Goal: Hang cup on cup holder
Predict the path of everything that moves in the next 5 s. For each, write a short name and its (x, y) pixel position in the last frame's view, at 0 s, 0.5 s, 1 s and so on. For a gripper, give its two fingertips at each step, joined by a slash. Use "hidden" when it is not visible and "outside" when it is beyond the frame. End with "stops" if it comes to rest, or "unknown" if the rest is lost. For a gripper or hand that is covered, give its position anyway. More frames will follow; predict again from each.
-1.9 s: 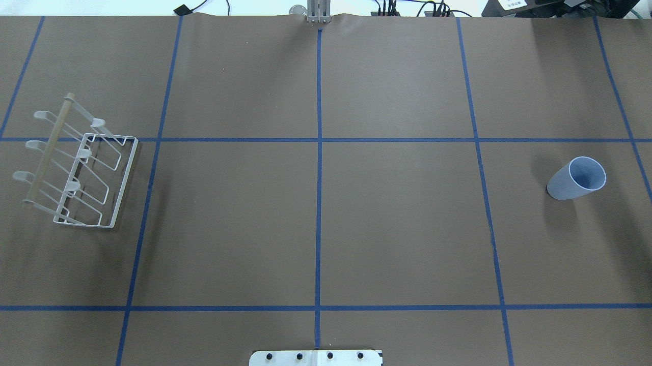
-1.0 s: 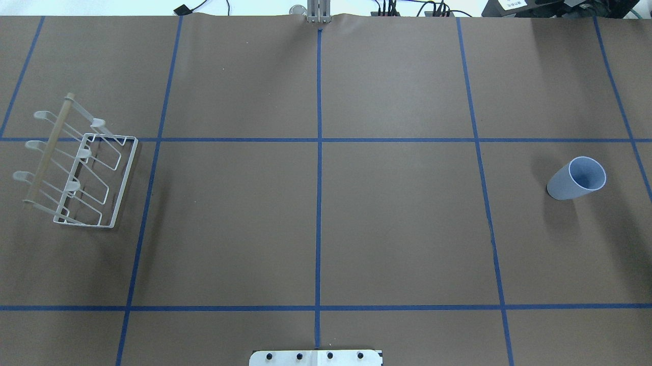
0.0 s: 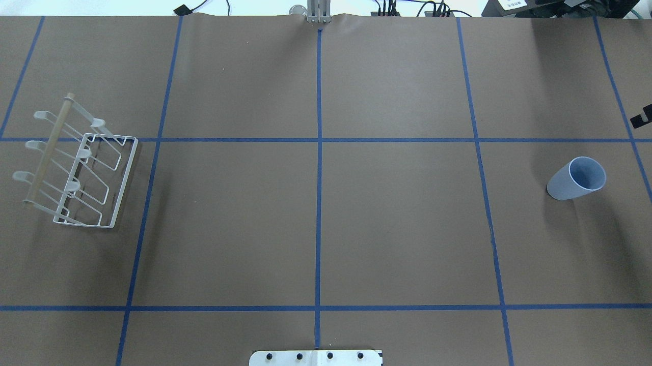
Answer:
light blue cup: (577, 178) (577, 178) (577, 178) (577, 178) (574, 180) (546, 149) (513, 123) (478, 108) (460, 111) (429, 93) (396, 109)
robot's left gripper: outside outside outside outside outside outside outside outside/(3, 54) (69, 67)/(67, 35) (194, 98)/(173, 55) (278, 131)/(252, 85)
robot's right gripper: outside (632, 151)/outside (613, 176)/(644, 167) (612, 183)/(640, 175) (616, 177)/(618, 177) (588, 155)/(589, 155) (547, 111)/(548, 111) (508, 108)/(508, 108) (489, 117)/(489, 118) (452, 103)/(452, 104) (410, 120)/(410, 121)

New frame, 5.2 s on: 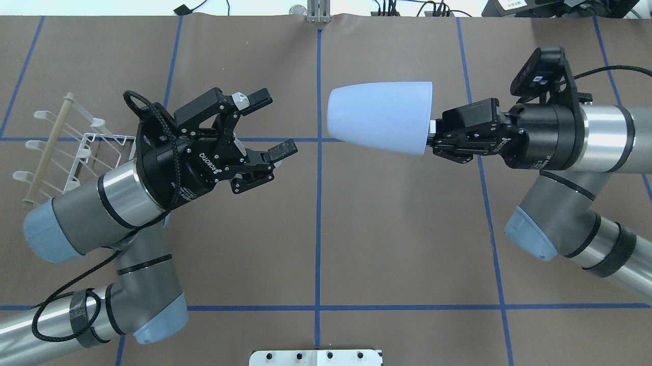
light blue cup: (381, 117) (370, 135) (360, 153) (354, 160) (353, 159) (350, 151) (341, 133) (332, 114) (314, 89) (271, 52) (204, 22)
robot's left gripper: (296, 141)/(269, 95) (314, 152)/(288, 104) (329, 160)/(305, 113) (333, 166)/(310, 119) (336, 174)/(314, 128) (338, 175)/(320, 135) (340, 180)/(325, 146) (327, 157)/(311, 120) (292, 98)/(288, 63) (251, 55)/(262, 28) (181, 16)/outside
robot's right gripper: (402, 130)/(402, 132) (390, 150)/(390, 151) (381, 166)/(381, 167) (376, 173)/(376, 175) (375, 172)/(375, 173) (373, 169)/(374, 173) (384, 155)/(383, 179) (412, 142)/(410, 166) (466, 88)/(471, 104) (521, 30)/(548, 30) (573, 17)/(613, 10)

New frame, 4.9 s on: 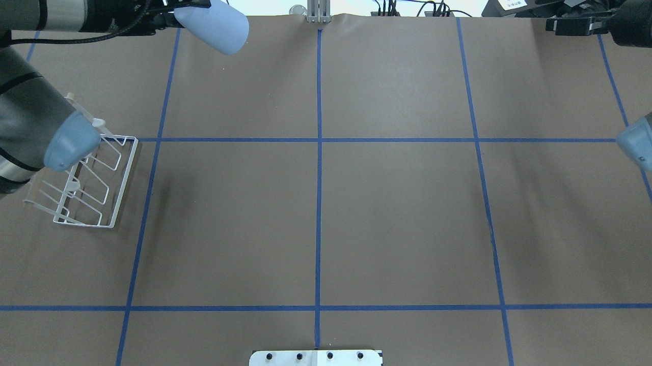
light blue cup: (213, 23) (135, 21) (100, 50) (79, 81) (85, 97) (88, 107) (92, 117) (96, 127) (102, 133) (109, 134) (111, 136)
robot's left gripper: (189, 18)/outside (111, 4)/outside (72, 43)/(100, 40) (59, 67)/(88, 63) (68, 84)/(97, 81) (70, 94)/(99, 91) (66, 105)/(94, 102) (48, 123)/(74, 121) (53, 129)/(67, 128) (37, 127)/(64, 124) outside/(4, 109)
robot's right gripper: (569, 15)/(608, 9) (605, 42)/(647, 34) (638, 59)/outside (645, 72)/outside (647, 78)/outside (649, 81)/outside (649, 81)/outside (650, 83)/outside (650, 82)/outside (650, 84)/outside outside

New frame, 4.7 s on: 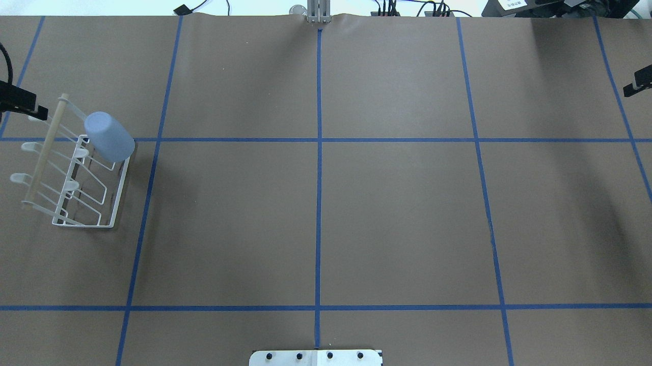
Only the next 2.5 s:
robot's left gripper: (16, 121)/(54, 118) outside outside outside outside outside

